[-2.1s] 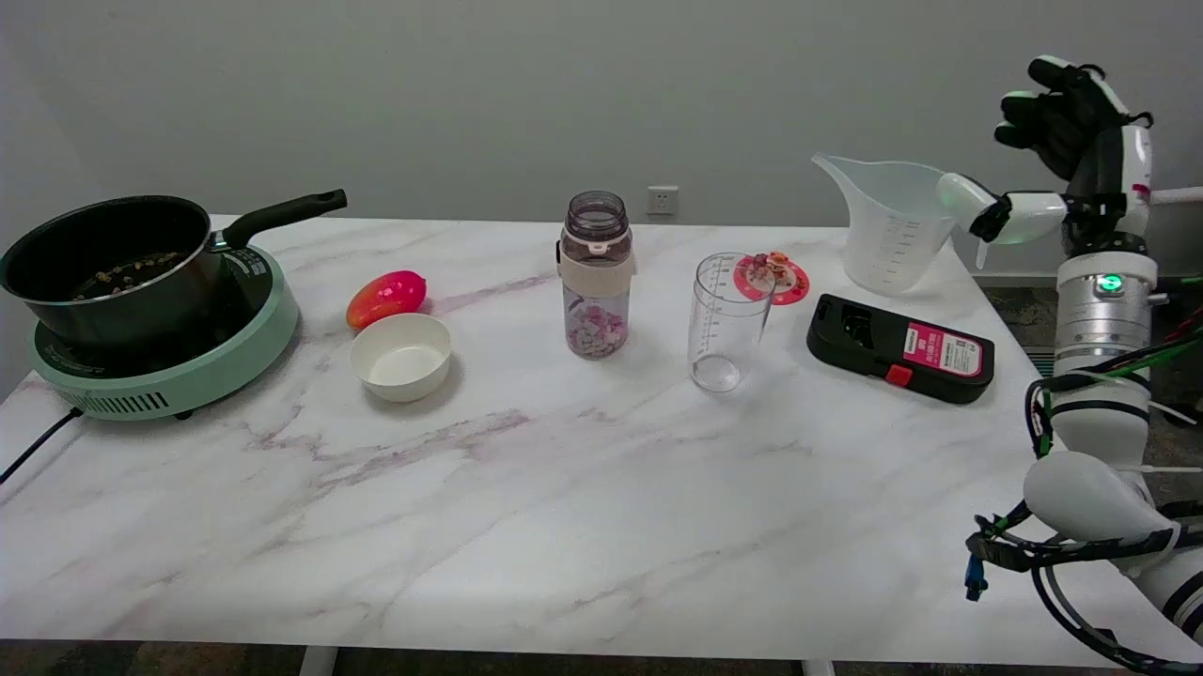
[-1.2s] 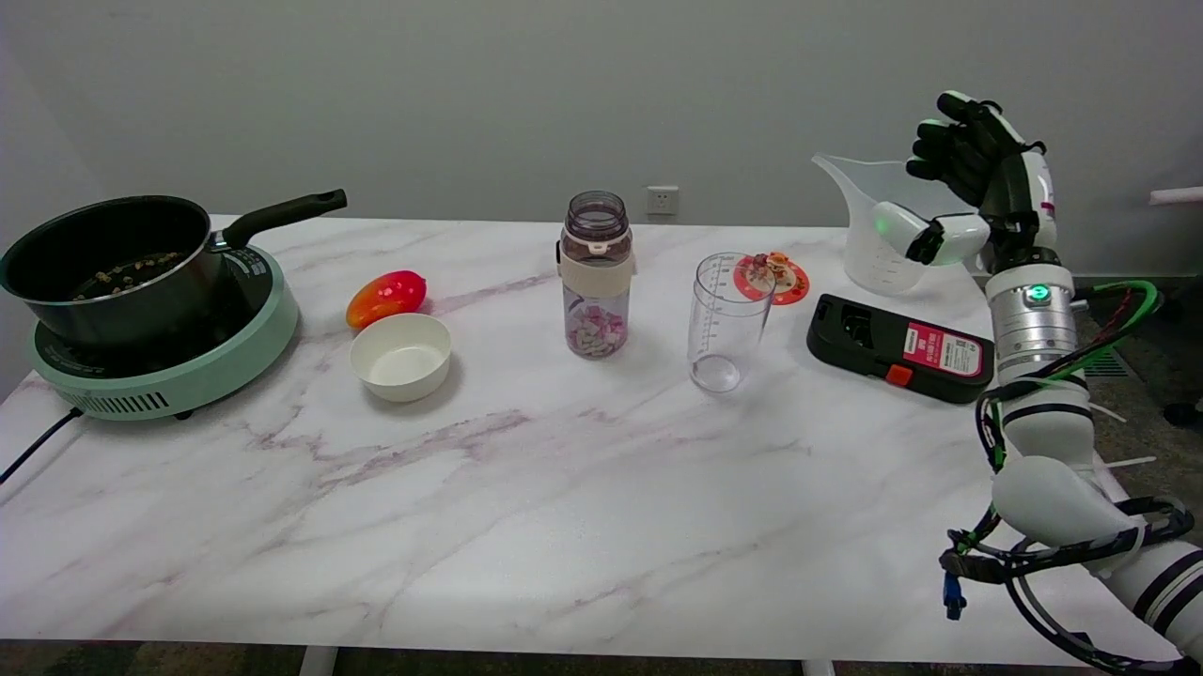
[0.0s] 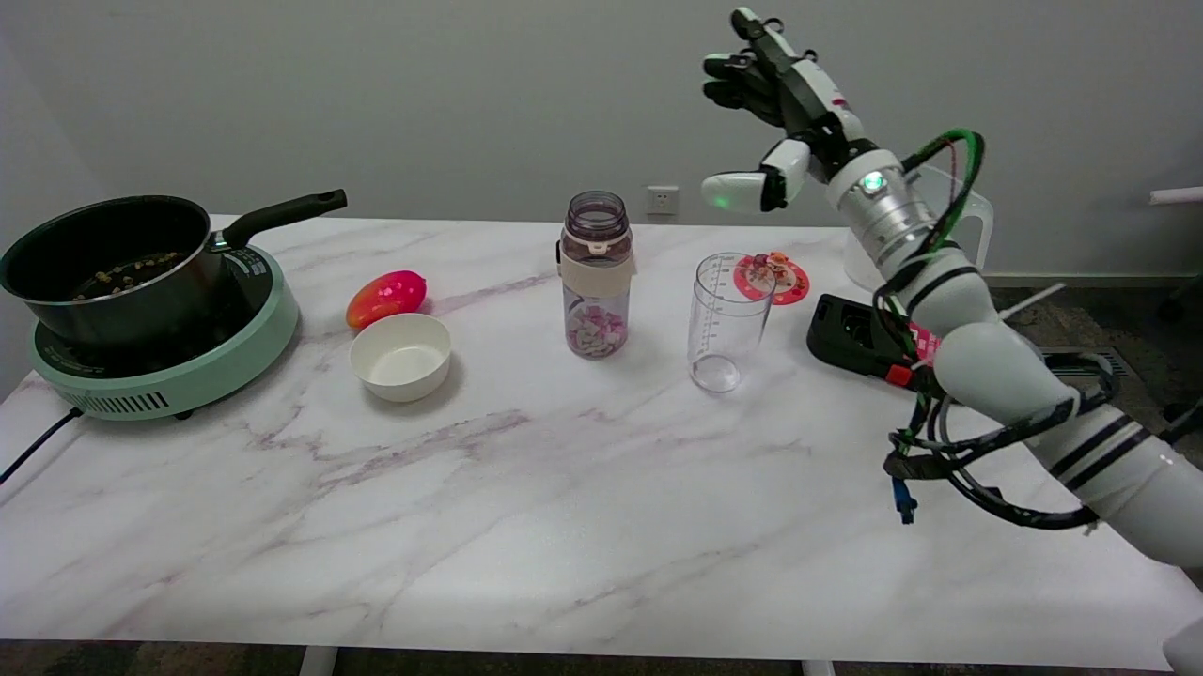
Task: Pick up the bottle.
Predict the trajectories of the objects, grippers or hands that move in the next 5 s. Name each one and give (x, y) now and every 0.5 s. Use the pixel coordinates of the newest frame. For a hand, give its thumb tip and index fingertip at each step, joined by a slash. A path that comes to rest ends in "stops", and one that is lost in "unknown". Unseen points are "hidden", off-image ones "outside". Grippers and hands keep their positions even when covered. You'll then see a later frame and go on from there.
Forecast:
five-fingered robot hand: (707, 190)/(735, 17) (652, 192)/(666, 24) (609, 192)/(616, 31) (584, 187)/(597, 40) (560, 183)/(577, 48) (536, 183)/(566, 56) (526, 189)/(575, 63) (539, 197)/(597, 72) (556, 210)/(620, 86) (553, 220)/(615, 98) (547, 233)/(609, 109)

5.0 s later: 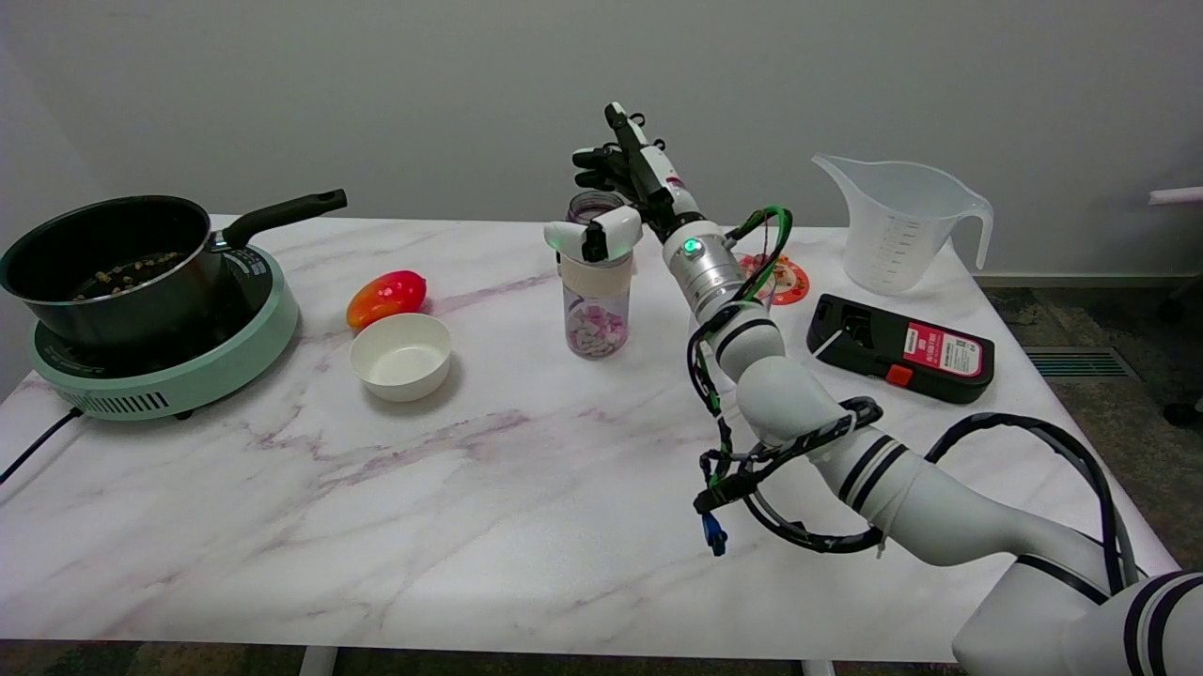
five-fingered robot hand: (547, 233)/(609, 109) (547, 242)/(609, 118) (548, 250)/(609, 125) (549, 253)/(603, 133) (553, 253)/(601, 135) (555, 252)/(599, 134) (559, 248)/(602, 128) (565, 249)/(606, 130) (568, 257)/(609, 142) (566, 265)/(609, 154) (566, 267)/(607, 154)

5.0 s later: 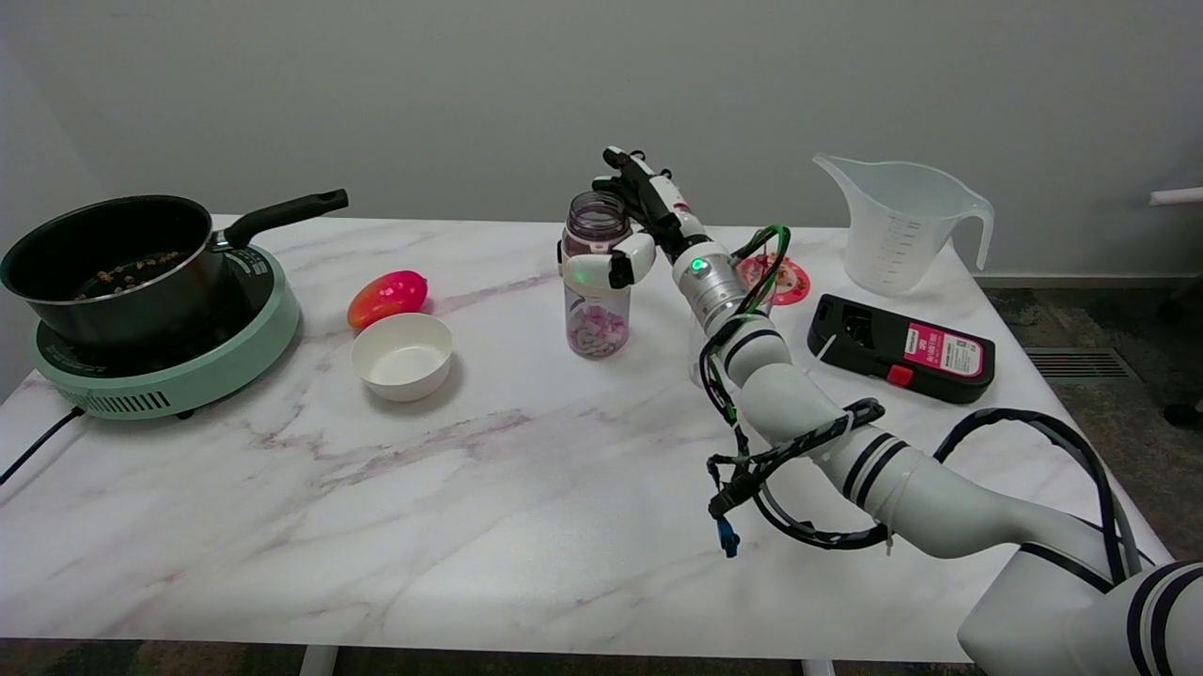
five-fingered robot hand: (566, 267)/(607, 154) (571, 248)/(615, 124) (579, 234)/(633, 89) (600, 220)/(671, 48) (602, 229)/(686, 46) (585, 257)/(681, 73) (552, 283)/(663, 109) (523, 292)/(648, 145) (513, 305)/(642, 177) (521, 314)/(646, 202) (533, 322)/(651, 226)

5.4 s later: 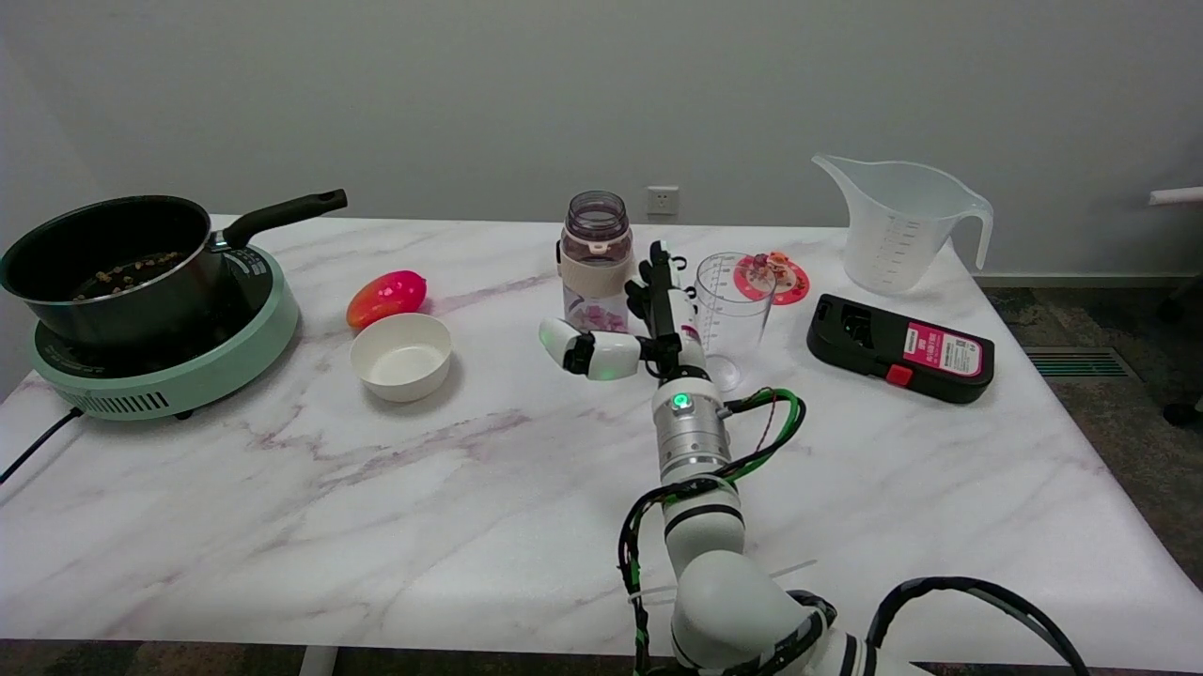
clear measuring cup: (727, 321) (727, 321) (741, 314) (749, 310) (752, 308) (750, 309) (744, 312) (739, 315) stops
five-fingered robot hand: (543, 329)/(656, 244) (553, 321)/(662, 242) (568, 308)/(671, 237) (572, 303)/(672, 233) (571, 300)/(671, 230) (568, 300)/(667, 229) (563, 304)/(662, 230) (558, 308)/(656, 231) stops

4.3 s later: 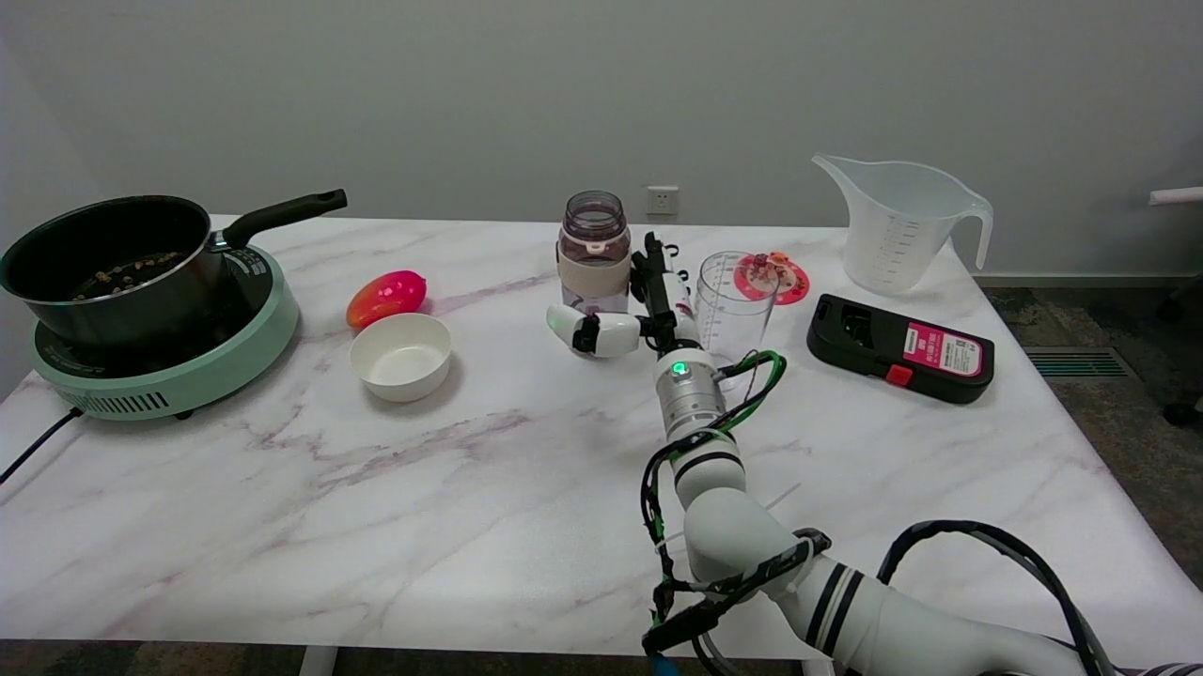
five-fingered robot hand: (551, 314)/(649, 233) (556, 315)/(650, 237) (561, 315)/(653, 237) (566, 314)/(655, 238) (564, 311)/(652, 237) (562, 309)/(649, 236) (562, 308)/(649, 235) (562, 308)/(649, 235) (561, 309)/(647, 235) (559, 311)/(635, 241) (560, 310)/(618, 248)

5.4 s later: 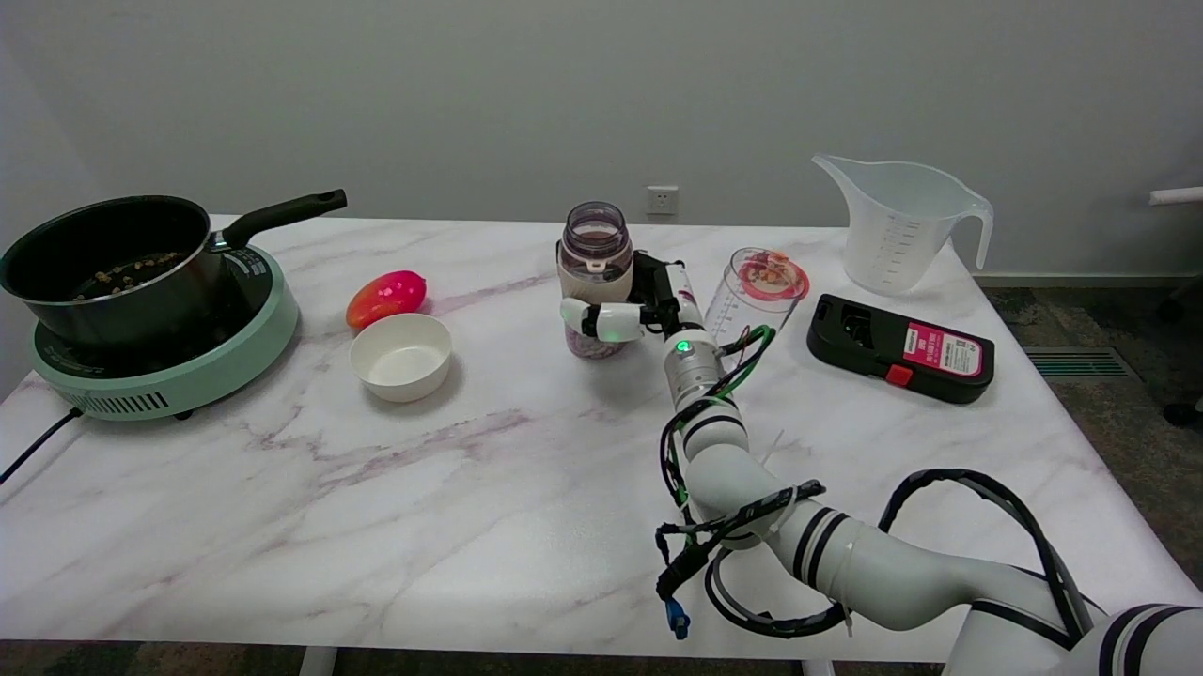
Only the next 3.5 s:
translucent purple bottle with beige sleeve: (596, 280) (594, 280) (579, 283) (564, 285) (552, 273) (539, 257) (545, 231) (562, 182)
five-fingered robot hand: (564, 306)/(601, 253) (560, 306)/(598, 253) (545, 308)/(584, 252) (530, 310)/(570, 250) (519, 298)/(557, 245) (508, 282)/(543, 240) (513, 257)/(549, 214) (529, 210)/(566, 163)

